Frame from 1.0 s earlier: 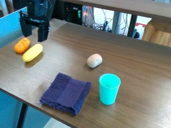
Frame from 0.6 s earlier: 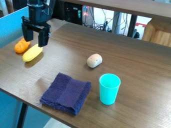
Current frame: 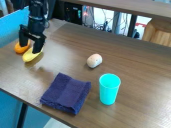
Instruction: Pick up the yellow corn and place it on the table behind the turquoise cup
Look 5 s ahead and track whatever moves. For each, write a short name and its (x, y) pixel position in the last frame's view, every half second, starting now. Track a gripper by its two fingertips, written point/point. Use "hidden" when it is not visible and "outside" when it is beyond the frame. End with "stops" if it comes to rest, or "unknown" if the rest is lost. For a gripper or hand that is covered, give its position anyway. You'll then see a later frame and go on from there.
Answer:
yellow corn: (33, 53) (33, 53) (32, 53) (44, 47) (74, 57) (90, 56) (102, 65) (104, 71) (105, 72) (108, 73) (109, 73)
black robot gripper: (24, 46)/(36, 53) (24, 52)/(36, 59) (26, 53)/(36, 59) (38, 49)/(48, 54) (68, 60)/(77, 65) (84, 59)/(94, 66) (97, 67)/(107, 74) (98, 73)/(109, 79) (97, 75)/(112, 82) (85, 53)/(100, 60) (60, 37)/(74, 44)

